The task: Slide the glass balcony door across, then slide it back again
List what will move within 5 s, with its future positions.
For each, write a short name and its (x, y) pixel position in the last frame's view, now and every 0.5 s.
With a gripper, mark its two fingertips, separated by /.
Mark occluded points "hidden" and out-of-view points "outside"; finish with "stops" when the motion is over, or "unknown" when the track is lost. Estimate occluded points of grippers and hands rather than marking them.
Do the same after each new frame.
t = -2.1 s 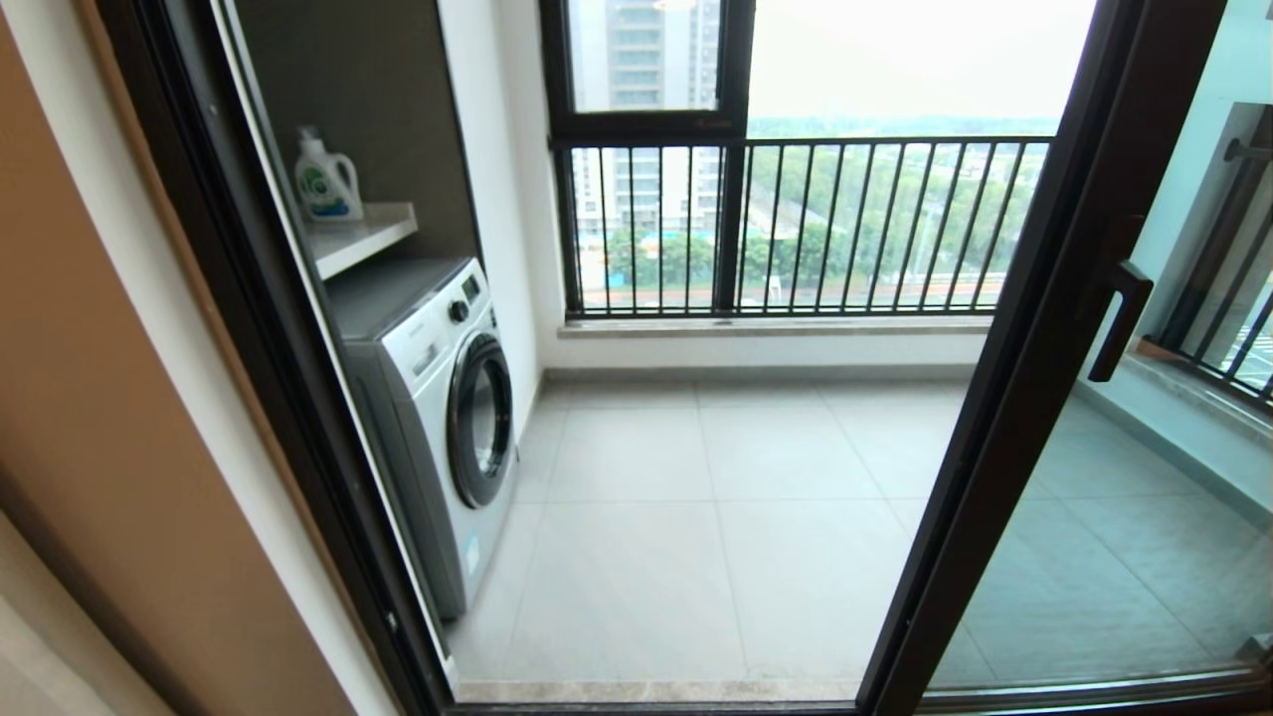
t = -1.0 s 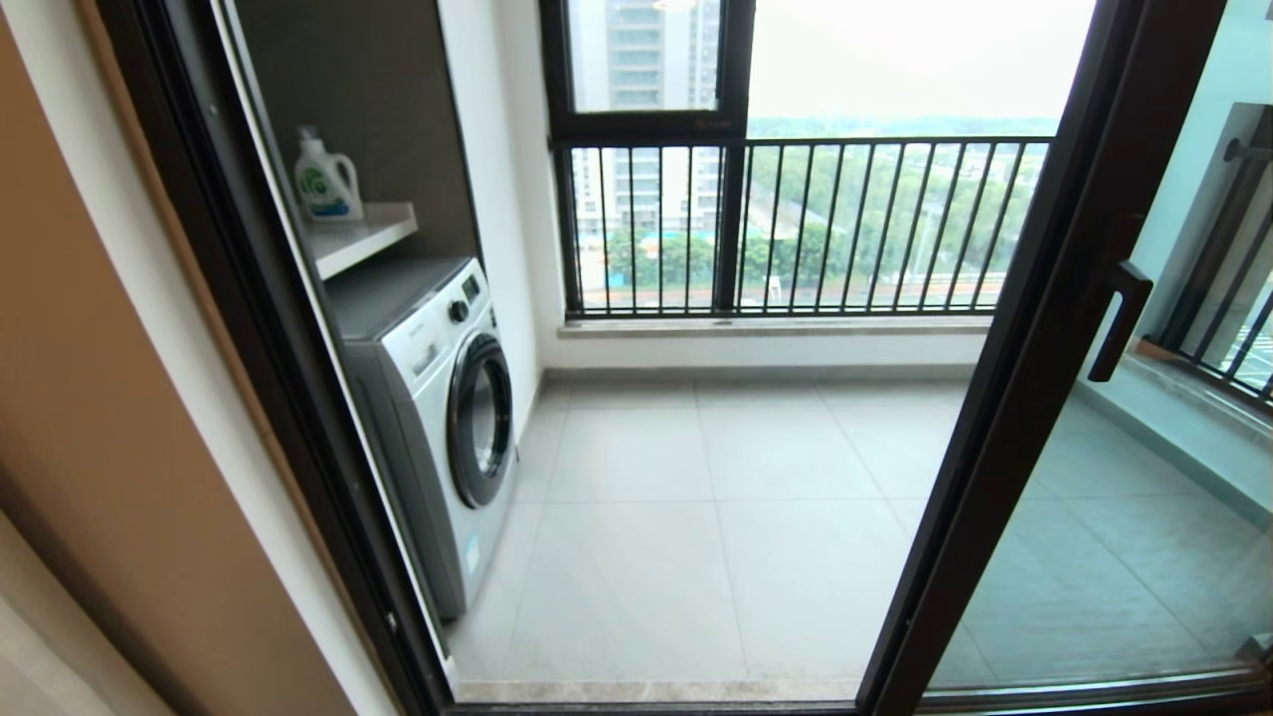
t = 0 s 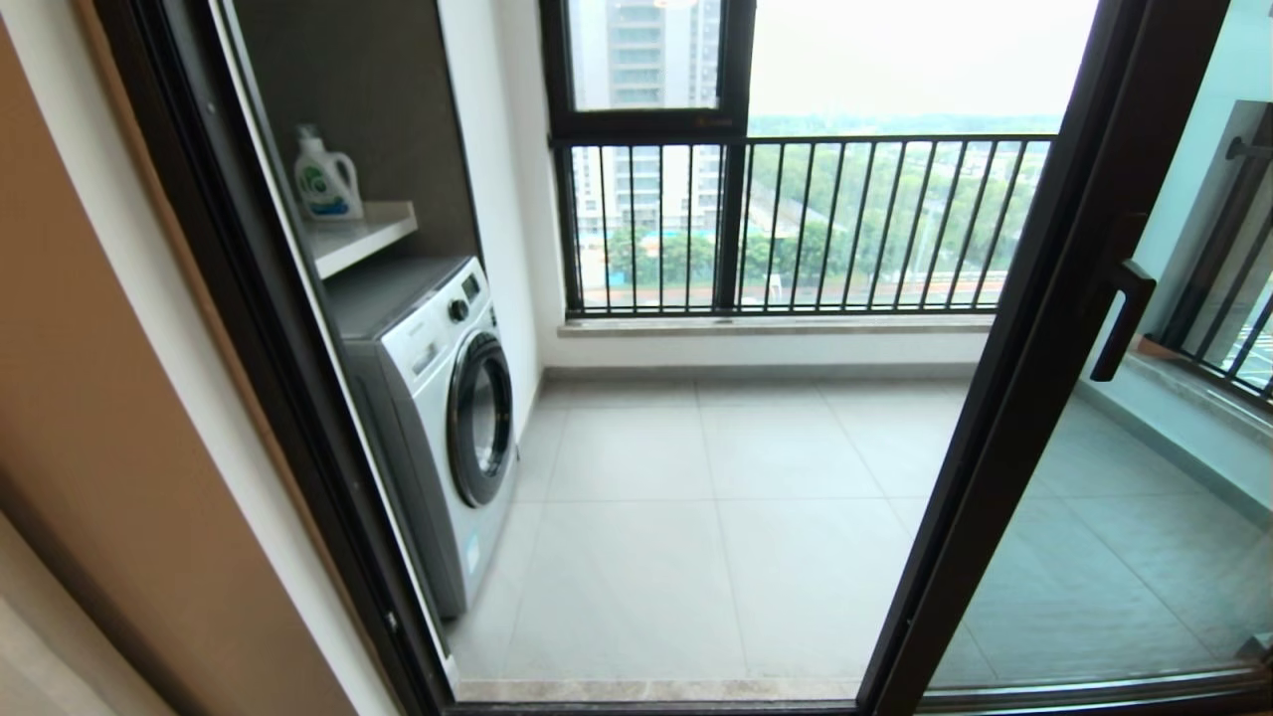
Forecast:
black-framed sliding glass door: (1138, 382) (1138, 382) (1138, 382) (1137, 382) (1135, 382) (1133, 382) (1130, 382) (1119, 381) (1098, 379) (1078, 377) (1061, 376)
robot's right gripper: (1266, 319)/(1271, 319) (1236, 313)/(1240, 313) (1202, 274)/(1206, 274) (1119, 279)/(1123, 279) (1106, 259)/(1110, 259) (1086, 271)/(1090, 270) (1062, 273)/(1065, 273) (1029, 276)/(1032, 276) (987, 287)/(990, 287) (952, 284)/(955, 284) (909, 286)/(912, 286)

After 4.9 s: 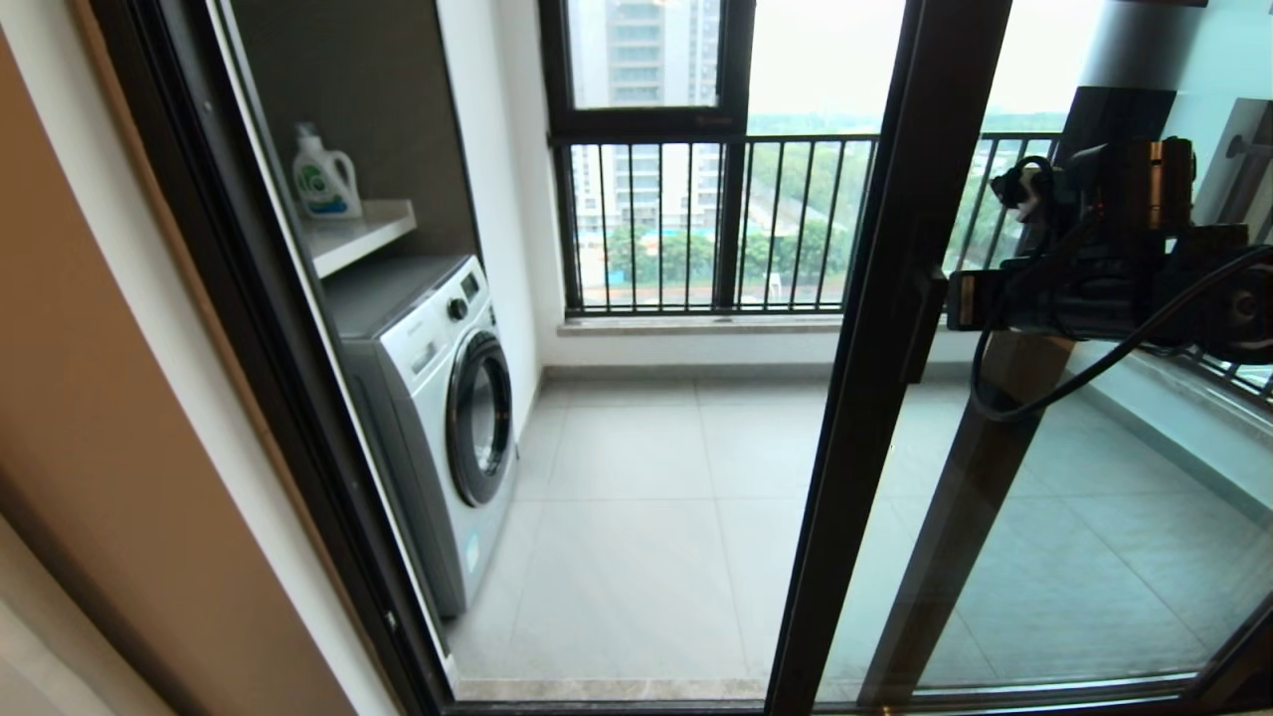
black-framed sliding glass door: (1062, 376) (1052, 374) (1040, 374) (1021, 370) (999, 364) (977, 359) (954, 353) (932, 346) (917, 341) stops
robot's right gripper: (916, 286)/(919, 286) (873, 295)/(876, 295) (839, 299)/(841, 298) (794, 304)/(796, 303) (738, 297)/(741, 297) (675, 311)/(678, 310) (621, 321)/(624, 321) (581, 331)/(584, 331) (540, 339)/(543, 338) (506, 363)/(509, 362) (530, 359)/(534, 359)

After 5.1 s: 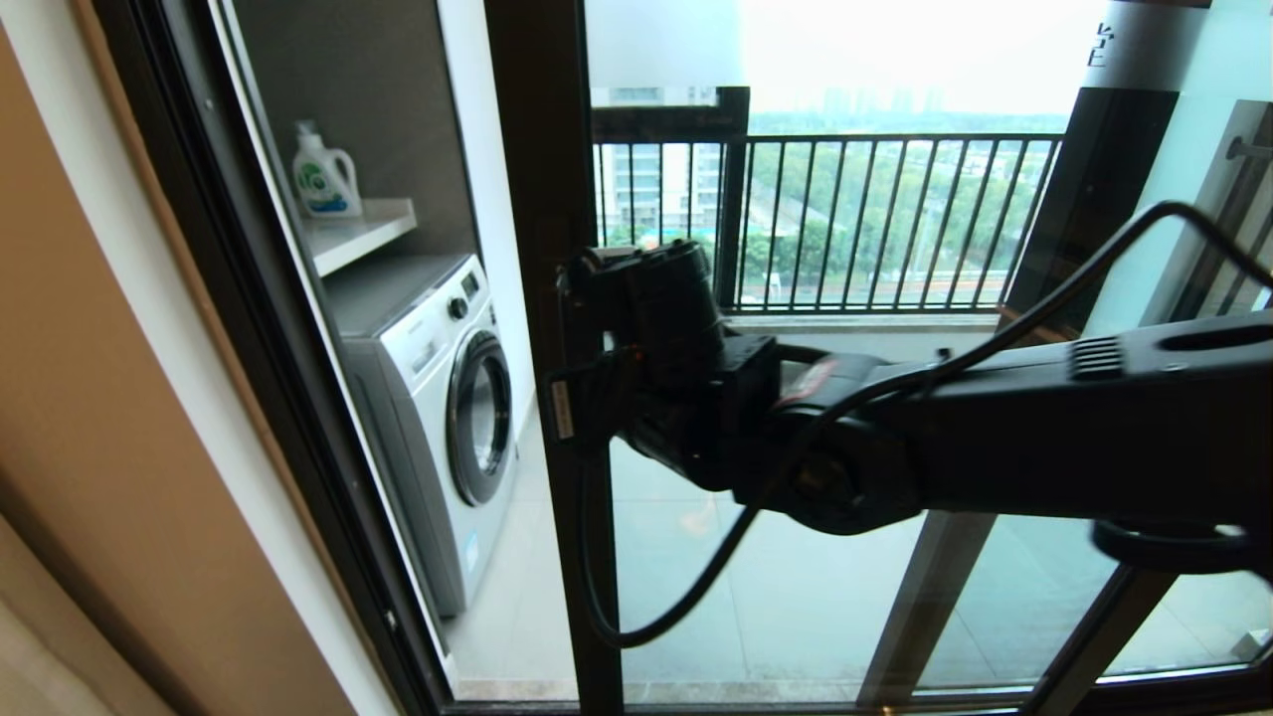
robot's left gripper: outside outside outside outside outside outside outside outside outside outside (18, 459)/(23, 460)
robot's right gripper: (554, 359)/(557, 358) (954, 274)/(958, 273) outside outside outside outside stops

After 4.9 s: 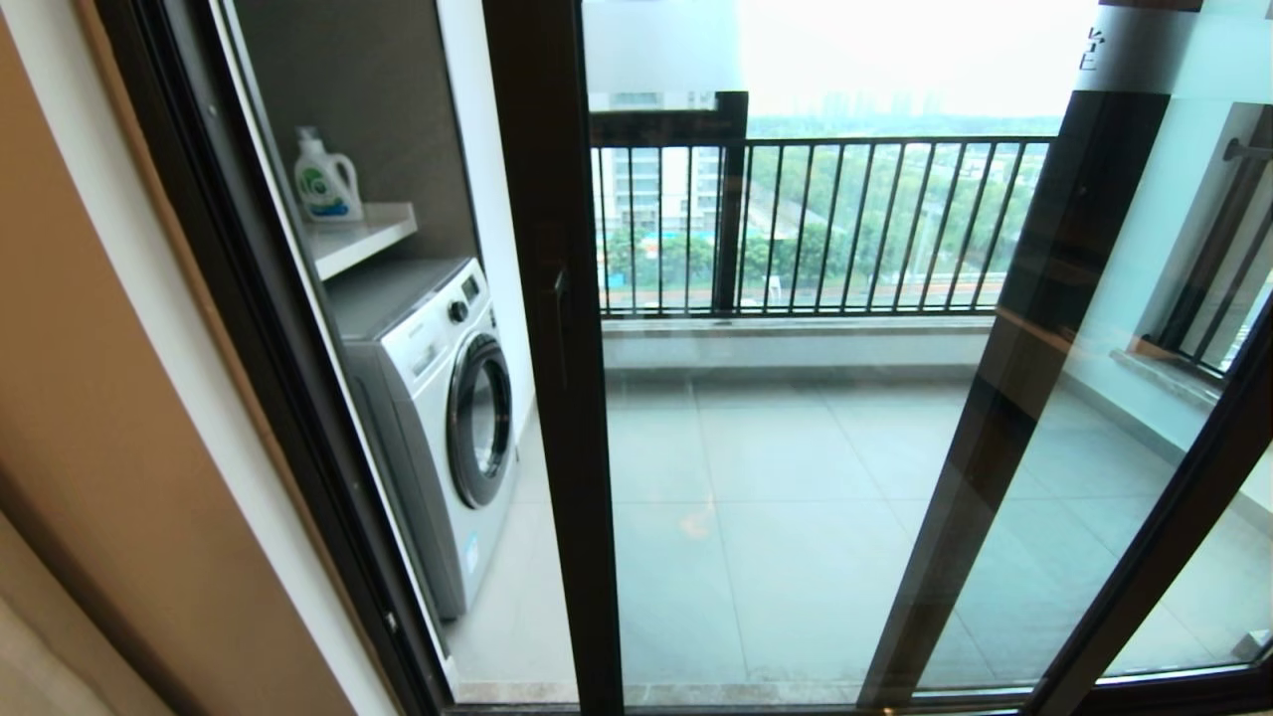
black-framed sliding glass door: (905, 338) (905, 338) (905, 338) (905, 338) (905, 338) (905, 338) (905, 338) (904, 338) (902, 338) (896, 337) (873, 334)
robot's left gripper: outside (166, 404)/(170, 406) (294, 338)/(298, 339) (401, 288)/(405, 289) (504, 297)/(507, 298) (572, 292)/(575, 293) (637, 287)/(640, 287) (605, 288)/(608, 288) (571, 282)/(574, 282) (548, 279)/(551, 279) (516, 285)/(519, 285)

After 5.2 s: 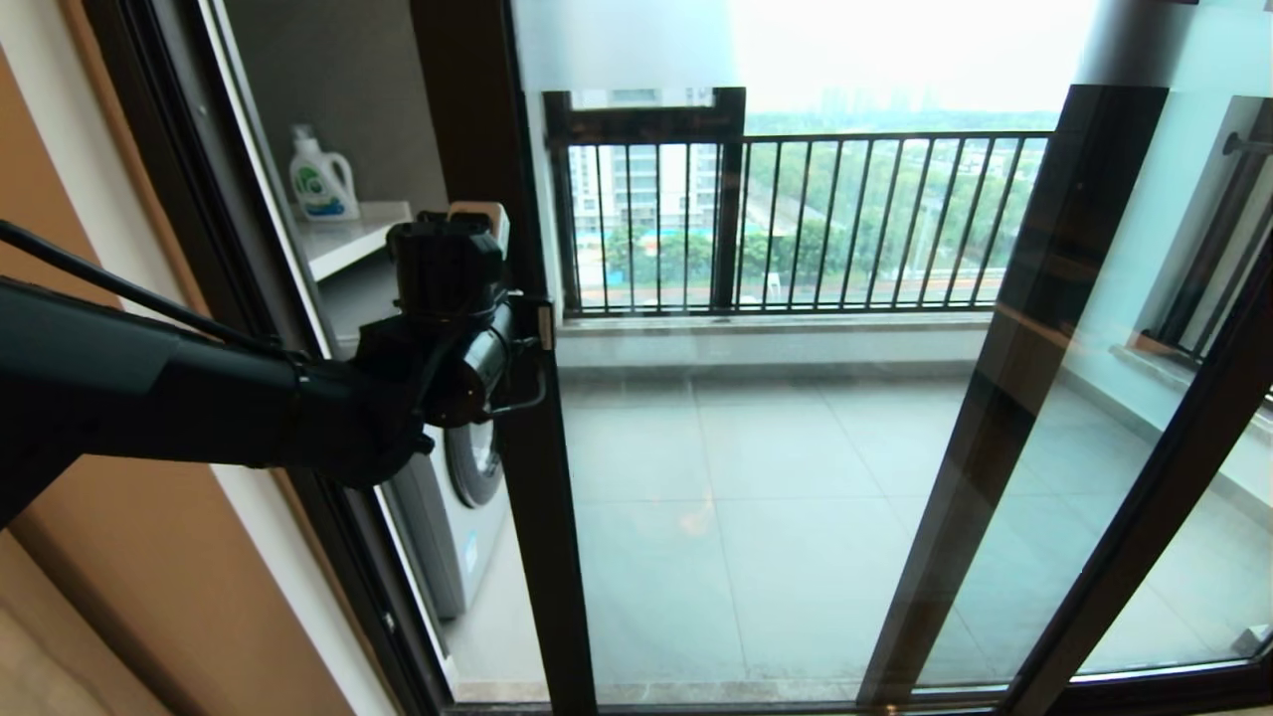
black-framed sliding glass door: (861, 332) (822, 329) (788, 326) (783, 326) (778, 325) (774, 324) (772, 324) (769, 324) (751, 323) (734, 322) (732, 322)
robot's left gripper: (498, 283)/(501, 283) (465, 264)/(468, 264) (421, 286)/(424, 286) (360, 281)/(363, 281) (353, 268)/(357, 268) (395, 271)/(398, 271) (398, 303)/(401, 303) (367, 309)/(370, 309) (348, 306)/(351, 306) (343, 301)/(346, 301) (330, 301)/(333, 301)

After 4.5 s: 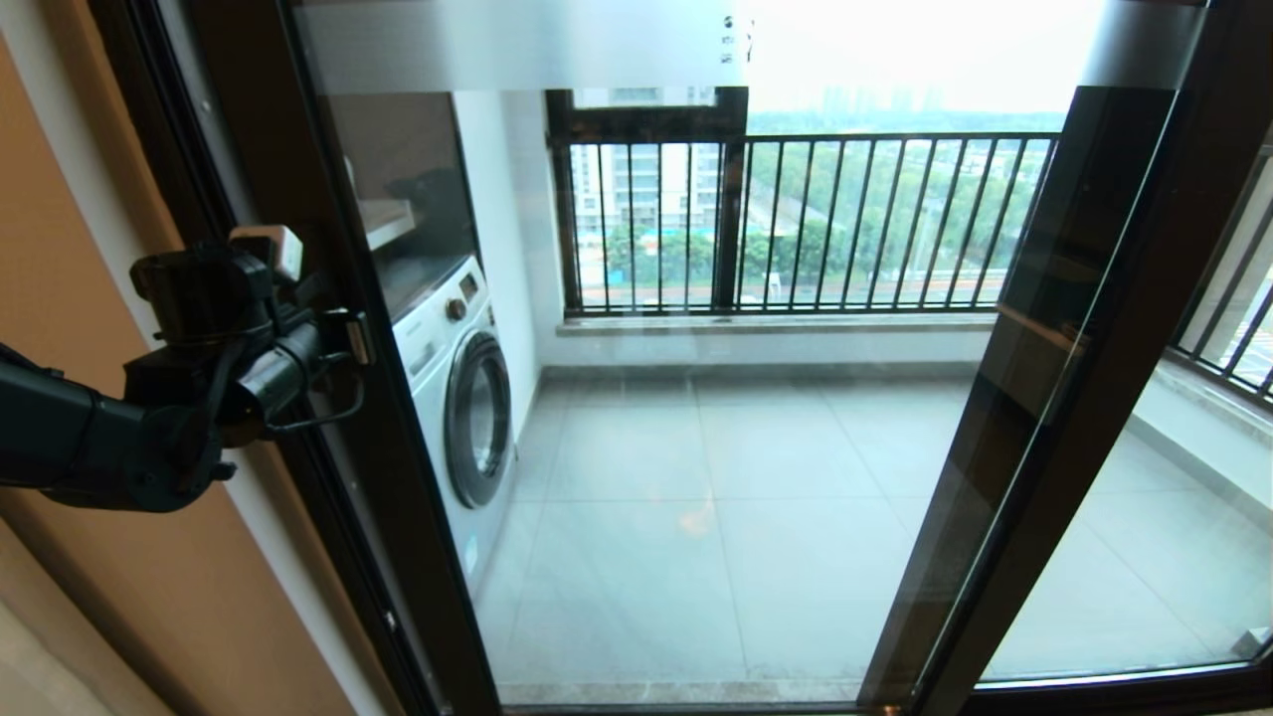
black-framed sliding glass door: (734, 322) (732, 322) (730, 322) (726, 322) (718, 322) (707, 322) stops
robot's left gripper: (343, 301)/(346, 301) (330, 301)/(333, 301) (324, 302)/(327, 302) (314, 303)/(318, 302) (305, 301)/(308, 301) (294, 299)/(297, 299) (278, 302)/(282, 302) (273, 305)/(276, 305) (262, 281)/(266, 281) (306, 283)/(309, 283) (304, 302)/(308, 302)

